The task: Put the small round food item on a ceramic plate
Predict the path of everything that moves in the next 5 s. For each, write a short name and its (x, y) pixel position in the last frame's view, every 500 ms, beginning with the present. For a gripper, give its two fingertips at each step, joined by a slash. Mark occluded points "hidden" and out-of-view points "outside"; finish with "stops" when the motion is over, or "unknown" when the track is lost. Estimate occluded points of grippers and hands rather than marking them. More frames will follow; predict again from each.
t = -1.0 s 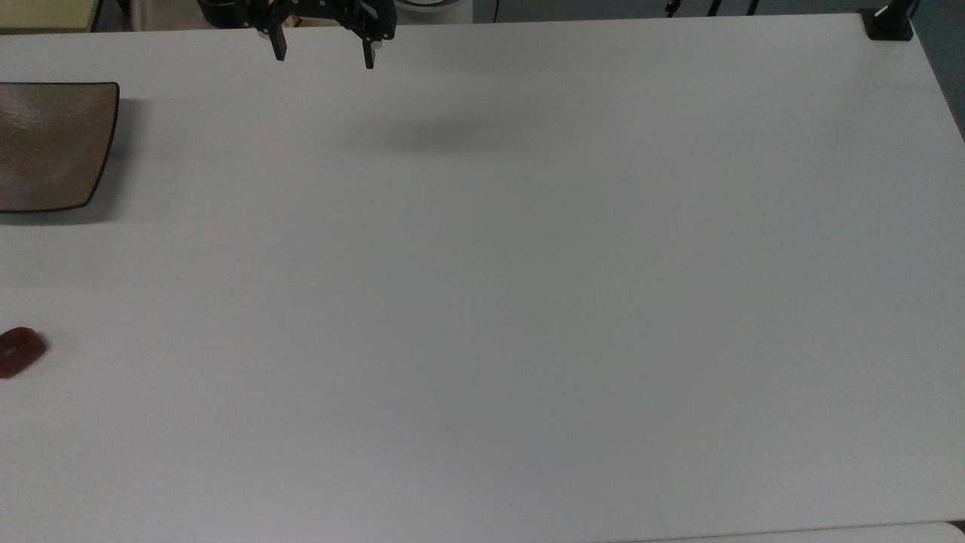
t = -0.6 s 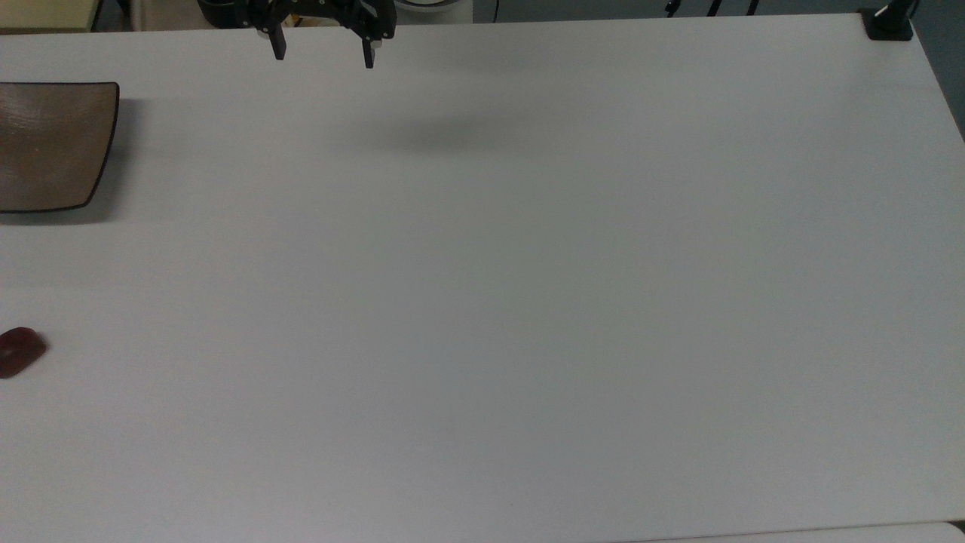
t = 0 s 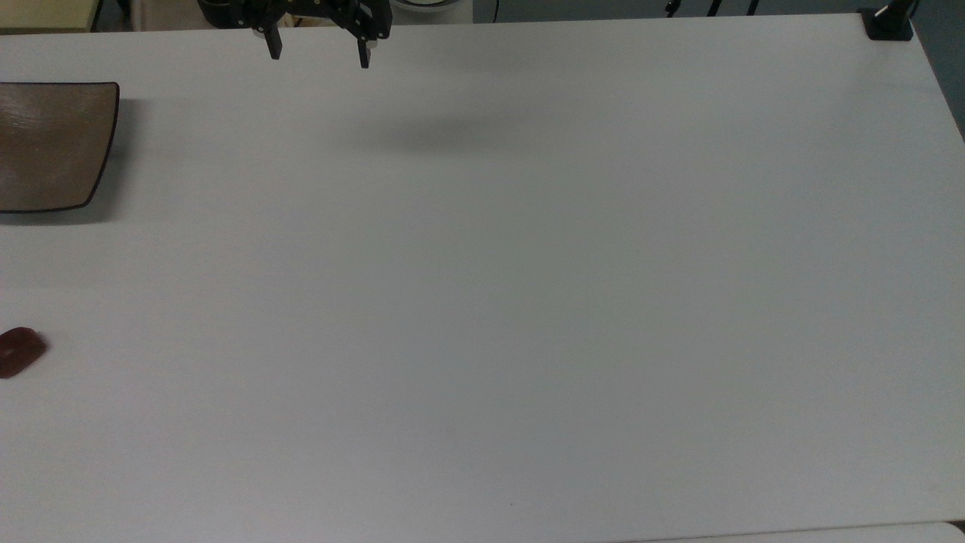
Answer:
small reddish-brown food item: (18, 351) (18, 351) (18, 351) (18, 351) (18, 351) (18, 351) (15, 351) (5, 350) (0, 341) hidden (0, 172)
gripper: (280, 57)/(361, 65) (202, 122)/(279, 144) (85, 180)/(149, 215) (20, 255)/(71, 296) outside/(35, 336) outside/(27, 352) (4, 323)/(42, 361) (11, 345)/(21, 353) outside outside outside

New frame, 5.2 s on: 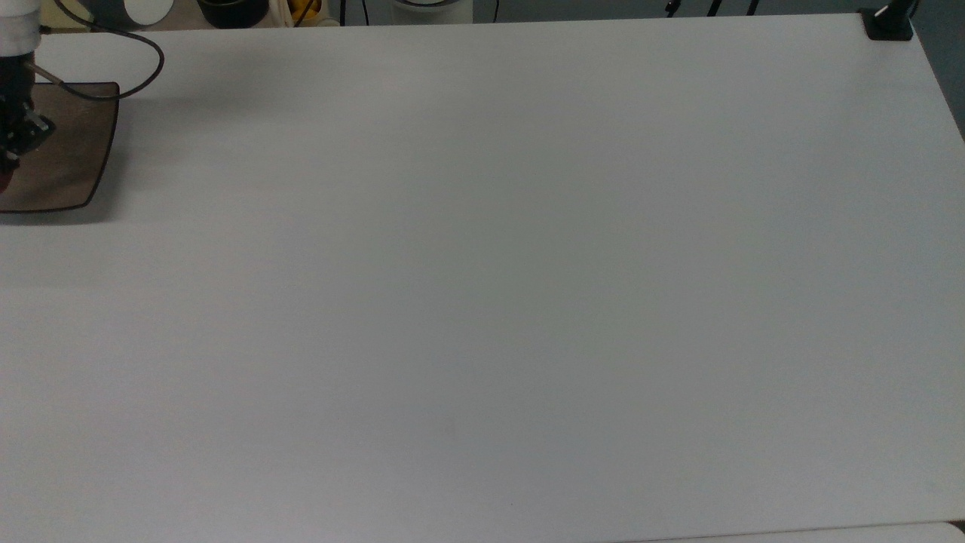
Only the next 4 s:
small reddish-brown food item: (0, 172) (23, 162) (42, 158) stops
gripper: outside/(10, 169) (18, 145)/(34, 154) (13, 134)/(64, 164) (9, 120)/(68, 150) (59, 42)/(127, 62) outside (280, 24)/(359, 35) (349, 48)/(431, 53) (338, 49)/(420, 56)

